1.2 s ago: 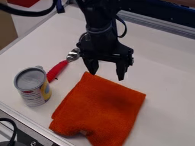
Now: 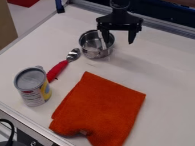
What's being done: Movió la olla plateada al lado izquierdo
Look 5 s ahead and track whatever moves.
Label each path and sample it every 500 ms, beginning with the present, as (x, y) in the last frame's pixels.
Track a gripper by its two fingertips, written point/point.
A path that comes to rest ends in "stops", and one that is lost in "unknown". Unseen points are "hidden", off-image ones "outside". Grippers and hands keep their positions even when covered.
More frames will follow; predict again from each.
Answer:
silver pot: (97, 44) (98, 44) (99, 45) (99, 45) (104, 44) (105, 44) (105, 44) (116, 47) (134, 51) (144, 59) (154, 68)
white-handled utensil: (101, 35) (101, 35) (101, 35) (101, 35) (105, 35) (107, 35) (108, 35) (122, 38) (142, 42) (153, 51) (164, 59)
black robot gripper: (106, 43)/(130, 44) (109, 44)/(131, 45) (111, 46)/(132, 46) (110, 48)/(131, 47) (117, 47)/(128, 48) (119, 48)/(124, 49) (119, 48)/(124, 50) (131, 53)/(136, 55) (151, 60)/(155, 62) (160, 70)/(165, 72) (170, 79)/(175, 82)

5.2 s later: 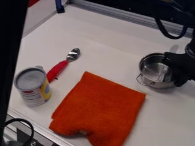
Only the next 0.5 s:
white-handled utensil: (168, 62) (162, 62)
black robot gripper: (174, 83)/(179, 86) (165, 73)/(181, 78)

